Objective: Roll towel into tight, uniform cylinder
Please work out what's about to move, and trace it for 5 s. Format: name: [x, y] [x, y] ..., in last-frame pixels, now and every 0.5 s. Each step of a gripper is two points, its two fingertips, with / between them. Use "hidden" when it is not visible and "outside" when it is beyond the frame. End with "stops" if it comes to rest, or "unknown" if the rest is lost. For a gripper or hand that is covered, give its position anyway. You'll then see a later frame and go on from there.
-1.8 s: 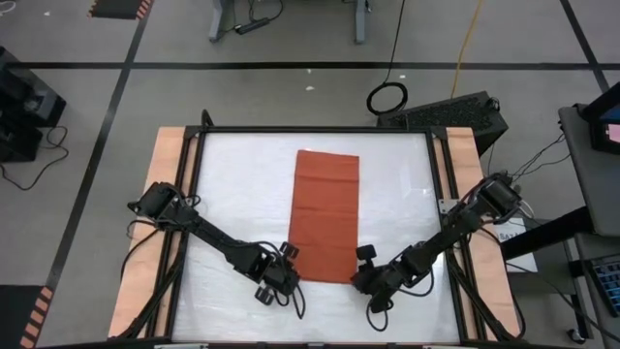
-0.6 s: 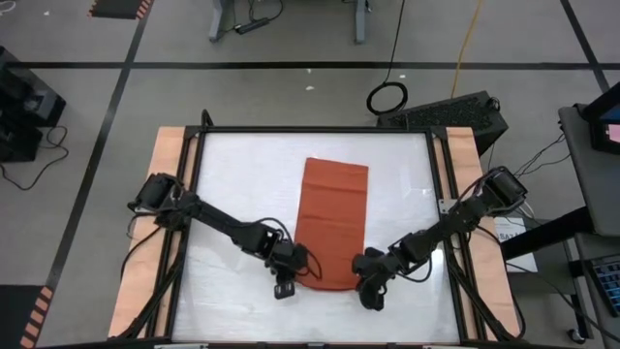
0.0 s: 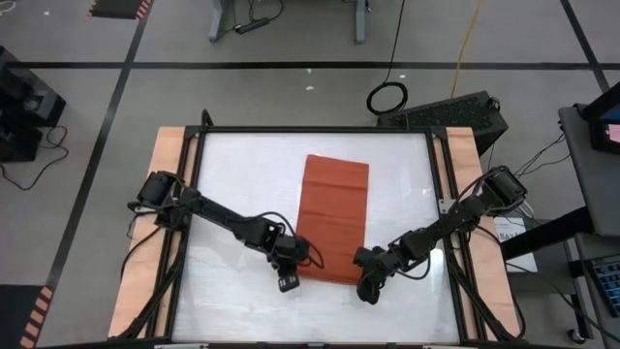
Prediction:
robot's left gripper: [294, 275]/[294, 275] [292, 266]/[292, 266] [290, 267]/[290, 268] [292, 266]/[292, 267] [292, 265]/[292, 265] [292, 265]/[292, 266] [290, 270]/[290, 271] [289, 271]/[290, 272] [292, 261]/[293, 261] [293, 258]/[293, 258] [291, 256]/[292, 257]

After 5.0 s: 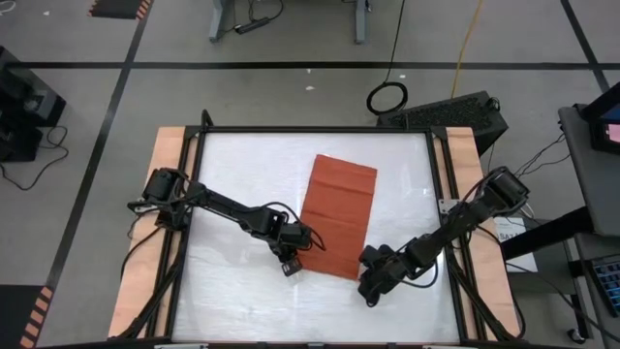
rust-orange folded towel: [337, 217] [337, 217] [337, 217] [336, 217] [334, 218] [333, 218] [333, 218] [338, 222] [340, 235] [339, 240] [338, 246]
robot's left gripper: [291, 256]/[292, 257] [291, 256]/[292, 257] [291, 256]/[292, 257] [290, 257]/[291, 258] [281, 243]/[282, 251] [298, 261]/[294, 273] [295, 262]/[291, 273] [295, 264]/[295, 264] [299, 284]/[298, 284] [296, 288]/[296, 288] [293, 292]/[293, 292]
robot's right gripper: [361, 280]/[362, 278] [357, 284]/[357, 274] [351, 282]/[351, 271] [351, 280]/[351, 273] [353, 278]/[353, 278] [353, 279]/[353, 279] [353, 279]/[353, 278] [352, 283]/[352, 283] [362, 298]/[362, 298] [365, 304]/[365, 304] [366, 310]/[366, 309]

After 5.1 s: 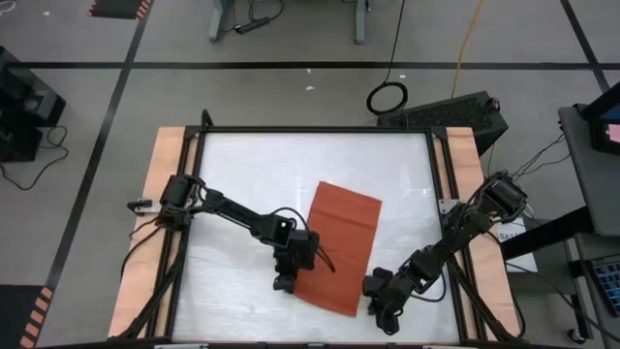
robot's left gripper: [292, 292]/[292, 293] [294, 290]/[294, 291] [295, 288]/[295, 289] [298, 282]/[298, 283] [298, 279]/[298, 280] [297, 278]/[297, 279] [301, 263]/[301, 270] [301, 275]/[293, 287] [299, 276]/[291, 287] [300, 275]/[293, 286] [298, 284]/[297, 286]
robot's right gripper: [368, 313]/[368, 310] [365, 322]/[362, 312] [354, 316]/[351, 307] [353, 315]/[351, 308] [351, 309]/[349, 302] [353, 302]/[351, 296] stops

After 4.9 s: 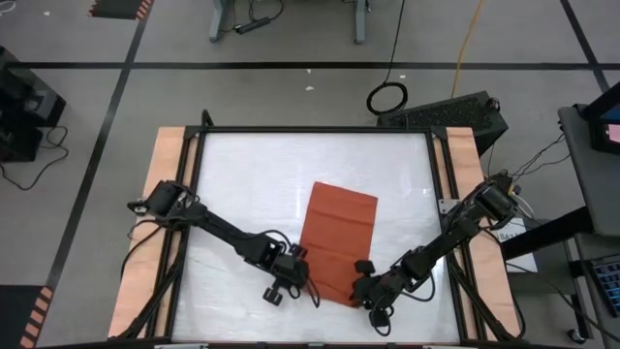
robot's left gripper: [297, 282]/[297, 284] [296, 286]/[296, 287] [302, 281]/[301, 282] [301, 278]/[301, 279] [301, 279]/[300, 280] [300, 279]/[299, 280] [299, 281]/[299, 282] [295, 284]/[294, 286] [299, 266]/[292, 279] [302, 280]/[292, 295] [300, 274]/[294, 286]
robot's right gripper: [355, 304]/[353, 298] [358, 304]/[356, 294] [361, 305]/[358, 292] [359, 299]/[358, 291] [357, 301]/[355, 286] [360, 304]/[358, 292] [359, 298]/[358, 289] [358, 289]/[358, 289] [360, 294]/[360, 294] stops

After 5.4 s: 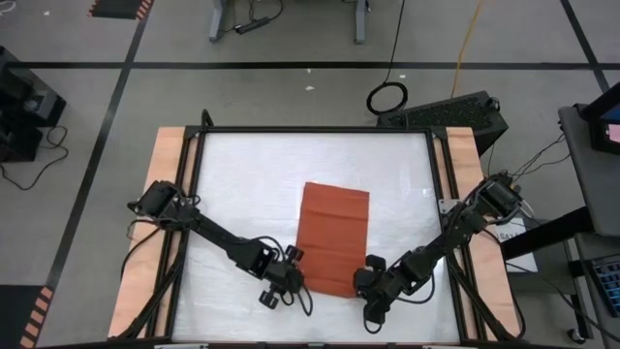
robot's left gripper: [298, 280]/[294, 287] [292, 283]/[291, 286] [296, 278]/[290, 289] [296, 261]/[291, 276] [300, 276]/[293, 289] [300, 275]/[292, 287] [300, 266]/[296, 274] [299, 278]/[299, 279] [302, 273]/[302, 273] stops
robot's right gripper: [358, 295]/[358, 295] [356, 295]/[356, 295] [360, 289]/[360, 289] [360, 287]/[360, 287] [360, 287]/[360, 287] [358, 285]/[358, 285] [357, 284]/[357, 284] [360, 290]/[360, 290] [366, 287]/[366, 287] [366, 283]/[367, 283] [368, 289]/[369, 281]

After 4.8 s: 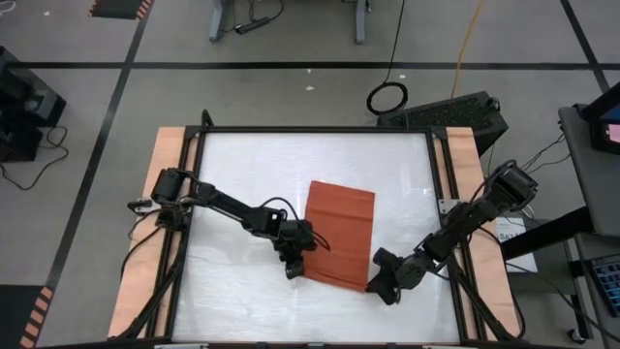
robot's right gripper: [366, 288]/[368, 283] [366, 303]/[363, 292] [361, 300]/[359, 289] [359, 304]/[356, 293] [362, 295]/[359, 284] [362, 288]/[360, 278] [357, 296]/[354, 284] [361, 303]/[357, 292] [361, 297]/[357, 287] [362, 289]/[359, 278] [361, 276]/[361, 275]

